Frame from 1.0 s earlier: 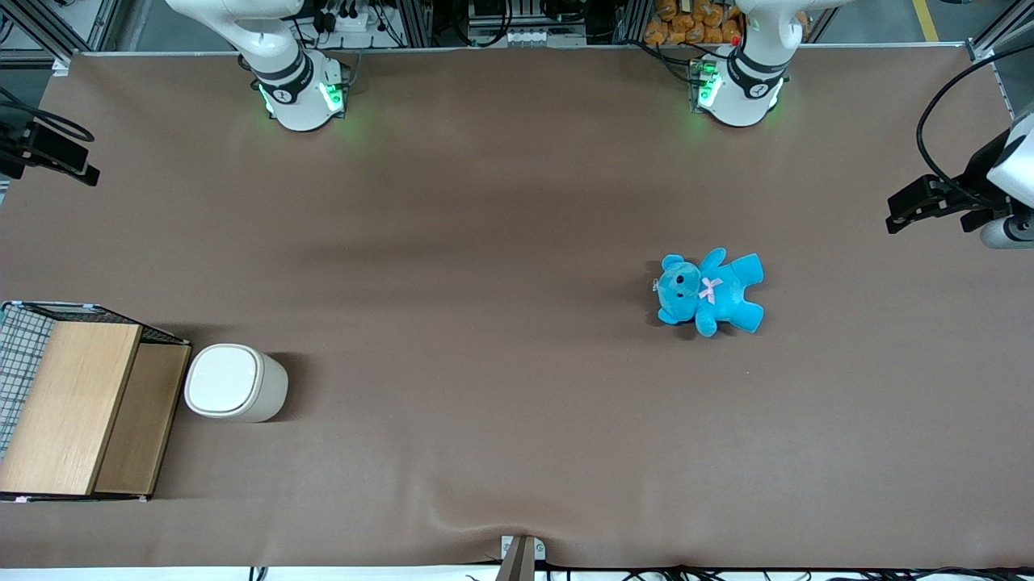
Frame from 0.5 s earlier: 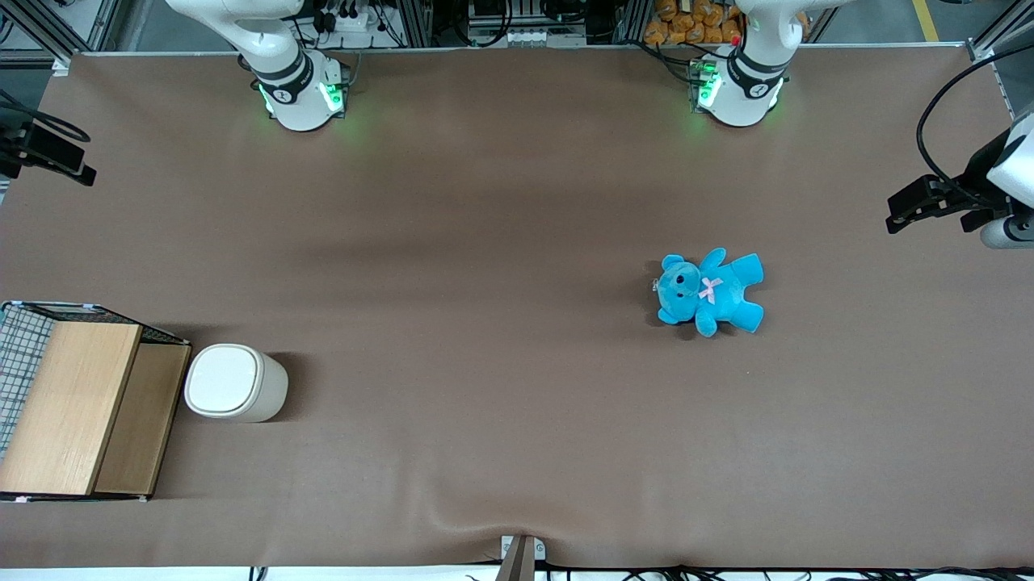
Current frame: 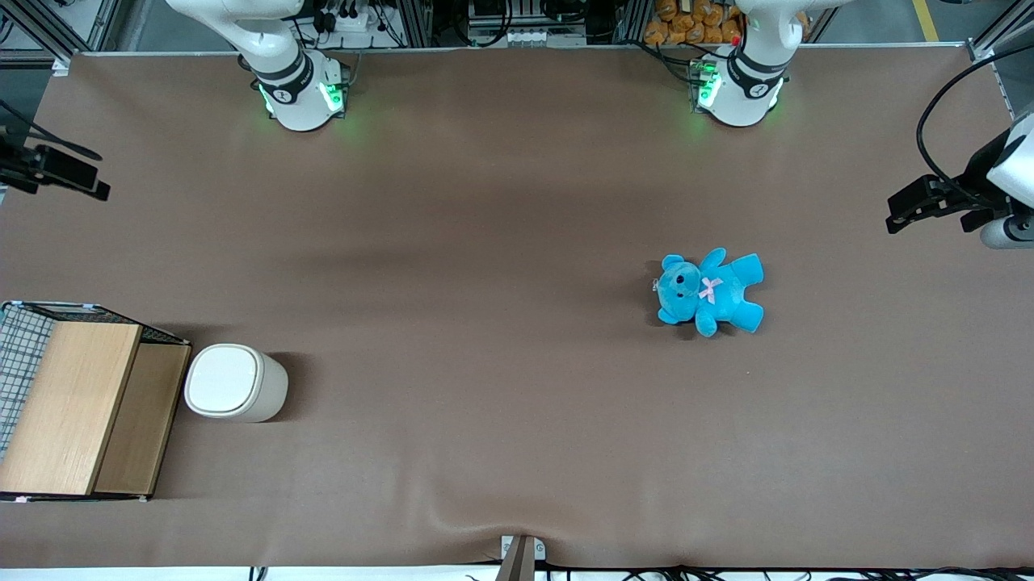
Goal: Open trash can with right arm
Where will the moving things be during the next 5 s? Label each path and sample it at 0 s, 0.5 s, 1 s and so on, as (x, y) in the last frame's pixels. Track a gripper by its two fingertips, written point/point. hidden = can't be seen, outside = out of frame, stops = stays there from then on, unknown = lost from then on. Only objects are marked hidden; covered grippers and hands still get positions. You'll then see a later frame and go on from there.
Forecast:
left gripper: (108, 187)/(105, 197) (134, 233)/(133, 243) (150, 290)/(149, 299) (167, 320)/(166, 327) (185, 346)/(185, 352) (199, 365)/(199, 372) (202, 370)/(202, 376) (202, 370)/(202, 376) (201, 370)/(201, 376) (173, 356)/(173, 364) (118, 300)/(116, 308)

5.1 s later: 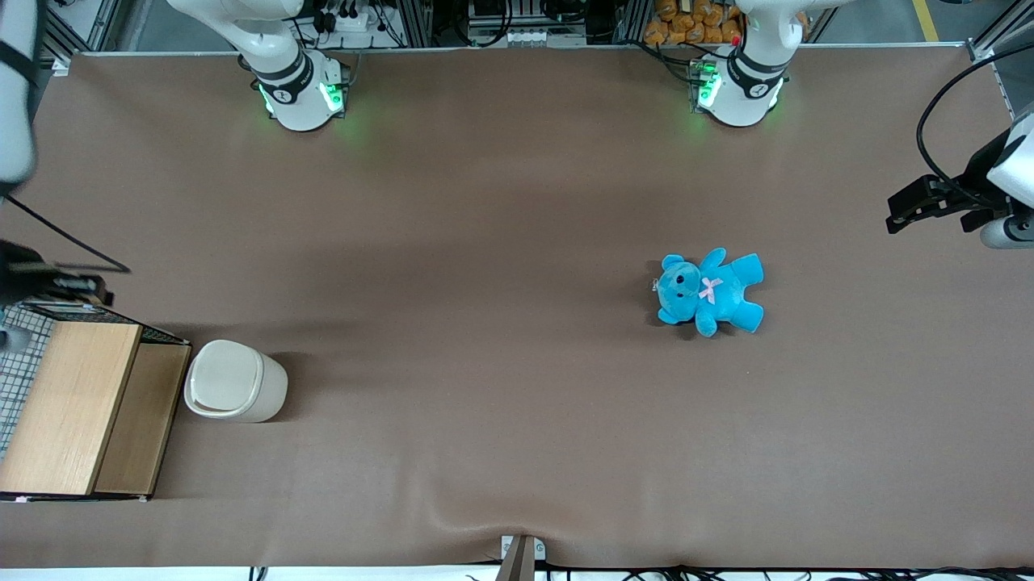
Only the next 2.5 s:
left gripper: (111, 294)/(110, 302) (85, 218)/(82, 227) (70, 173)/(67, 183) (68, 152)/(65, 163) stops

